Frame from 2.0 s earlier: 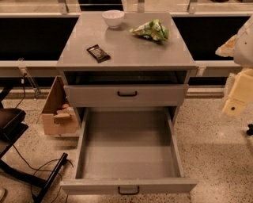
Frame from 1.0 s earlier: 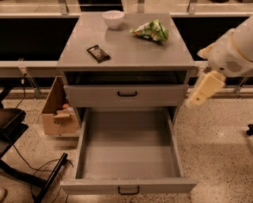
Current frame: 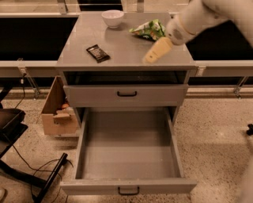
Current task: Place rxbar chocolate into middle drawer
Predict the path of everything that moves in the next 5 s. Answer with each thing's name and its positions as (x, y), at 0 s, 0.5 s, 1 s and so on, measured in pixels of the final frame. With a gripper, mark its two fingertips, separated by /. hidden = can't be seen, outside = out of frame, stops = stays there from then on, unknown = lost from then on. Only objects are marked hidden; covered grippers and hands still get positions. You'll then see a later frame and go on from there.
black rxbar chocolate bar: (98, 54) (98, 54) (98, 54) (98, 54) (98, 54) (98, 54) (98, 54) (98, 54) (98, 54) (99, 54) (105, 52)
robot gripper: (144, 61)/(166, 29) (135, 51)/(159, 22) (126, 47)/(150, 20) (114, 42)/(138, 19) (105, 39)/(128, 18) (96, 45)/(122, 26) (88, 50)/(116, 33) (87, 57)/(118, 42) (87, 61)/(116, 47) (93, 57)/(108, 49) (100, 55)/(110, 49)

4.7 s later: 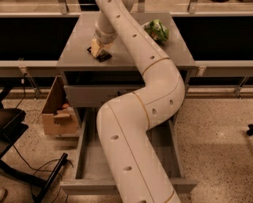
black rxbar chocolate bar: (100, 54) (108, 52) (116, 50) (129, 52) (150, 53) (172, 37) (166, 66) (149, 108) (137, 128) (132, 144) (127, 154)
robot gripper: (95, 56)/(105, 50) (103, 54)/(113, 48) (111, 52)/(120, 47) (125, 53)/(133, 49) (145, 55)/(154, 50) (167, 40)/(174, 34) (162, 70)/(168, 64) (146, 111)/(152, 106) (134, 130)/(140, 126) (129, 146)/(135, 142) (123, 155)/(130, 152)

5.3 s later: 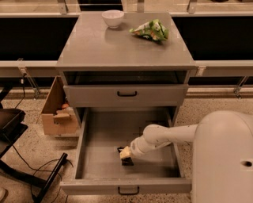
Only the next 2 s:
robot gripper: (121, 157)/(128, 154) (121, 157)/(128, 154) (117, 156)/(134, 155) (114, 157)/(142, 157) (117, 161)/(145, 159)

